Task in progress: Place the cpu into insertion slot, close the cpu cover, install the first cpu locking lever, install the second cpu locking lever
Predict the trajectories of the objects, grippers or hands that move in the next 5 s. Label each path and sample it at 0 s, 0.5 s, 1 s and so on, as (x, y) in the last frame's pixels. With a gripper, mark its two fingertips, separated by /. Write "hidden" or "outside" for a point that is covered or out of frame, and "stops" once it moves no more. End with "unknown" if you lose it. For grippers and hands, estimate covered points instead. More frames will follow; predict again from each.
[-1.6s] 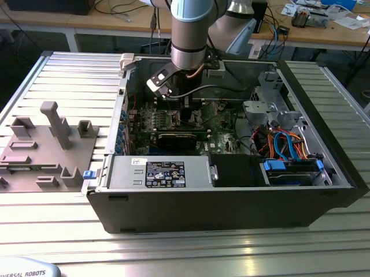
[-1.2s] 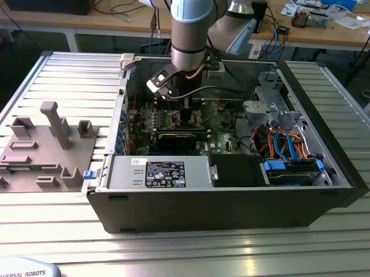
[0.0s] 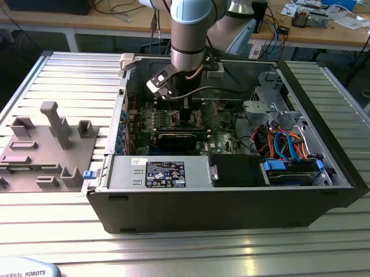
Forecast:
gripper: (184, 124)/(183, 114) (184, 125)/(183, 114) (184, 125)/(183, 115) (184, 125)/(183, 115) (184, 125)/(183, 115) (184, 126)/(183, 114) (184, 123)/(183, 111) (184, 121)/(183, 110) (187, 119)/(186, 114) (187, 111)/(187, 111) (188, 105)/(188, 105)

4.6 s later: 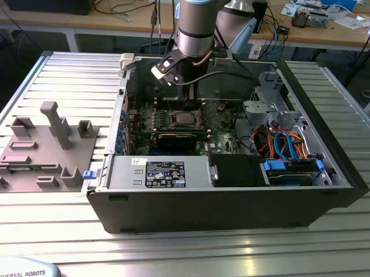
gripper: (187, 110)/(187, 110) (188, 104)/(188, 104) (188, 101)/(188, 100) (188, 100)/(188, 100) (188, 100)/(188, 100) (190, 101)/(190, 100) (194, 101)/(193, 101) (198, 101)/(198, 101) (201, 101)/(201, 101) (205, 101)/(205, 101) (205, 101)/(205, 101)

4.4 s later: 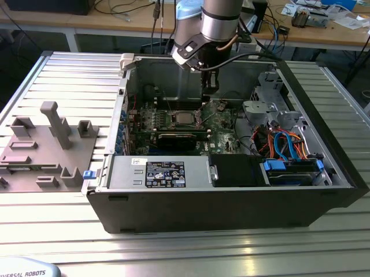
gripper: (204, 101)/(204, 101) (205, 101)/(205, 101) (206, 101)/(206, 101) (206, 101)/(206, 101) (207, 101)/(207, 101) (208, 101)/(208, 101) (209, 101)/(209, 101) (210, 101)/(210, 101) (210, 101)/(210, 101) stops

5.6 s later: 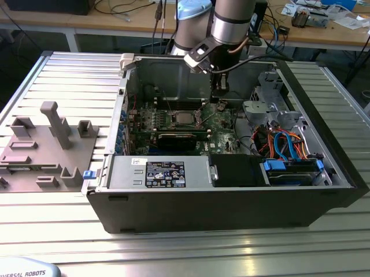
gripper: (213, 102)/(213, 102) (213, 103)/(213, 102) (213, 103)/(213, 103) (215, 103)/(215, 103) (218, 103)/(218, 103) (220, 103)/(220, 103) (222, 104)/(222, 104) (222, 105)/(222, 105) (221, 107)/(221, 107) stops

